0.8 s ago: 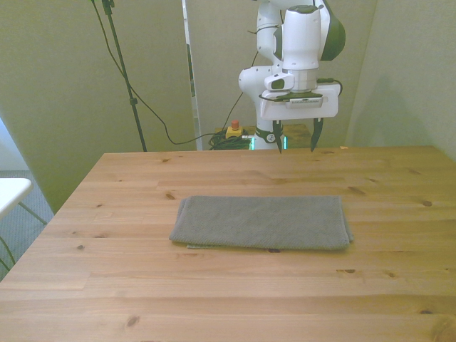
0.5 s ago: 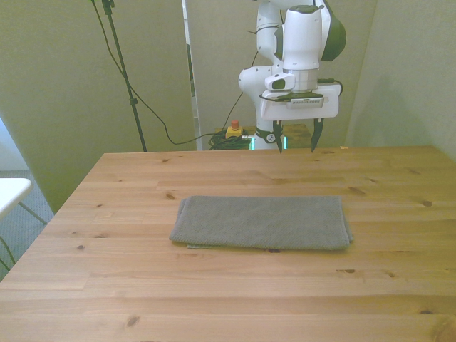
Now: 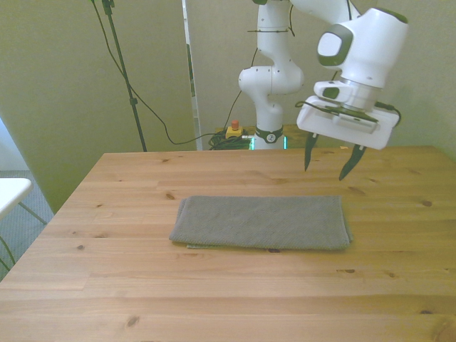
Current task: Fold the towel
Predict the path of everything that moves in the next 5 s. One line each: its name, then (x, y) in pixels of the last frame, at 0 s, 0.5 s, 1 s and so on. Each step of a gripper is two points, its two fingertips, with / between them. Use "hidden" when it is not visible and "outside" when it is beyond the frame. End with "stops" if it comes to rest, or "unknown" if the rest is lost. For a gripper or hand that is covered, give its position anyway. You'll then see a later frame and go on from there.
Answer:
grey towel: (261, 222) (261, 222) (261, 222) (261, 222) (261, 222) (261, 222) (260, 222) (258, 219) (239, 212) (228, 210) (219, 212)
gripper: (305, 167)/(337, 175) (330, 186)/(359, 201) (331, 200)/(358, 216) (315, 203)/(341, 221) (308, 204)/(335, 221) (311, 206)/(333, 220) (316, 210)/(329, 218) (314, 196)/(314, 197) (276, 171)/(277, 171) (236, 165)/(236, 165) (207, 180)/(207, 180)

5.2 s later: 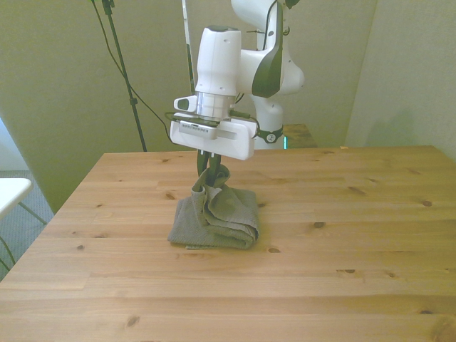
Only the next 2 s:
gripper: (205, 188)/(205, 188) (201, 190)/(201, 190) (192, 183)/(205, 186) (218, 159)/(240, 163) (261, 146)/(289, 148)

